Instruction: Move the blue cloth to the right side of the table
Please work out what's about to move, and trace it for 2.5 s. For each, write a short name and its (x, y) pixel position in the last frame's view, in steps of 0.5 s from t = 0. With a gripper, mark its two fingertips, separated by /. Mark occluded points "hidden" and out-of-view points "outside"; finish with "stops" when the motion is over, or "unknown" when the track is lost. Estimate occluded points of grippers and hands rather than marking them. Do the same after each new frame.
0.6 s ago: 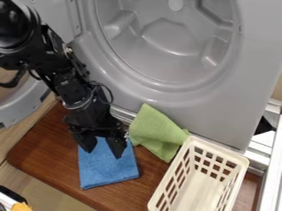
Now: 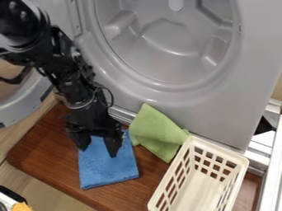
blue cloth: (107, 159) (107, 159) (107, 159) (109, 161) (118, 171) (126, 184)
green cloth: (157, 132) (157, 132) (157, 132) (158, 132) (164, 133) (173, 137)
black robot gripper: (83, 150)/(113, 157) (80, 149)/(108, 156) (81, 153)/(109, 158) (83, 157)/(111, 162) (93, 164)/(121, 171) (102, 175)/(130, 185)

